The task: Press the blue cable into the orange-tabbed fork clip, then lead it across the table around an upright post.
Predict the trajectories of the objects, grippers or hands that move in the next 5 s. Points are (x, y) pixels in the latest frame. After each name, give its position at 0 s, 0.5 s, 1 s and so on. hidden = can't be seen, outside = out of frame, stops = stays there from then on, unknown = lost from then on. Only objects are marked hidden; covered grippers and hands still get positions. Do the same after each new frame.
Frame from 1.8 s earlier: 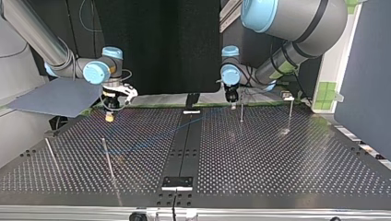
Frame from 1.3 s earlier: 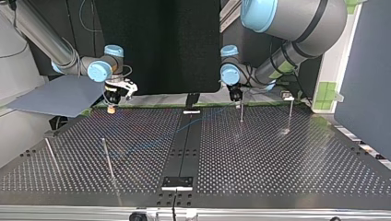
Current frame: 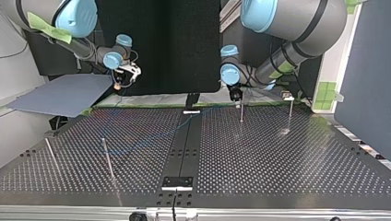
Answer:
blue cable: (147, 142) (144, 139) (143, 138) (143, 138) (143, 138) (143, 136) (143, 134) (143, 134) (143, 134) (143, 134) (144, 137)
robot's left gripper: (238, 104) (238, 104) (238, 104) (238, 103) (233, 104) (227, 107) (222, 108) (218, 115) (211, 119) (197, 121) (188, 132)
robot's right gripper: (119, 85) (114, 80) (111, 79) (113, 80) (115, 82) stops

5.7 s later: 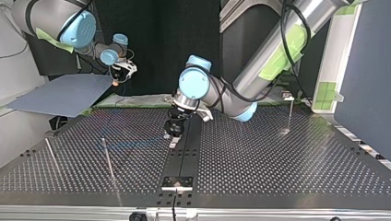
blue cable: (144, 142) (143, 142) (140, 142) (135, 138) (130, 127) (137, 123) (132, 117) (127, 120) (122, 126) (121, 129) (126, 129)
robot's left gripper: (170, 142) (157, 146) (148, 153) (135, 146) (127, 134) (141, 131) (138, 122) (122, 124) (106, 136) (111, 137) (126, 139)

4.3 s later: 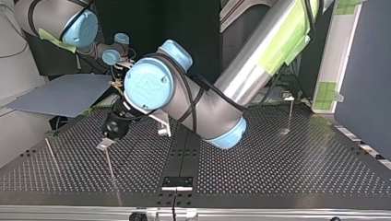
blue cable: (119, 129) (124, 129) (128, 130) (131, 132) (138, 131) (143, 127) (147, 124) (149, 124) (150, 124) (148, 126) (145, 126)
robot's left gripper: (104, 141) (122, 138) (127, 140) (134, 140) (143, 140) (158, 129) (169, 120) (165, 118) stops
robot's right gripper: (120, 81) (120, 81) (120, 81) (120, 81) (120, 81) (119, 83) (114, 89) (110, 101) (98, 124) (86, 138) (69, 150)

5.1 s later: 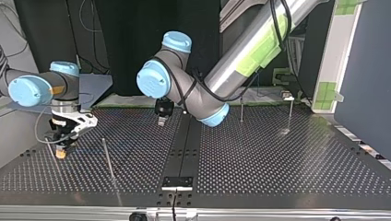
blue cable: (144, 127) (136, 129) (127, 132) (123, 126) (122, 126) (121, 125) (121, 125) (122, 125) (124, 125) (126, 128) (130, 135)
robot's left gripper: (163, 119) (162, 119) (158, 121) (143, 127) (130, 127) (117, 125) (105, 126) (104, 131) (106, 138) (117, 138) (126, 145)
robot's right gripper: (65, 151) (43, 150) (24, 148) (25, 139) (36, 134) (44, 130) (51, 128) (59, 128) (63, 127) (61, 128) (67, 128)

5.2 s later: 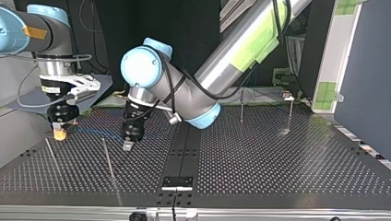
blue cable: (132, 138) (131, 144) (131, 151) (133, 155) (136, 154) (138, 151) (138, 150) (136, 151) (135, 152) (132, 153) (130, 154)
robot's left gripper: (127, 149) (120, 155) (127, 159) (132, 165) (137, 159) (142, 155) (145, 154) (146, 154) stops
robot's right gripper: (65, 131) (61, 145) (57, 152) (54, 156) (63, 154) (76, 147) (87, 132) (102, 115) (107, 106) (110, 100) (109, 94)

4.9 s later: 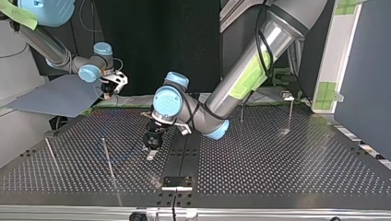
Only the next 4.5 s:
blue cable: (130, 154) (130, 154) (129, 154) (128, 154) (127, 151) (125, 144) stops
robot's left gripper: (148, 154) (149, 154) (151, 148) (149, 146) (146, 134) (149, 129) (140, 129) (129, 132) (135, 132) (138, 134)

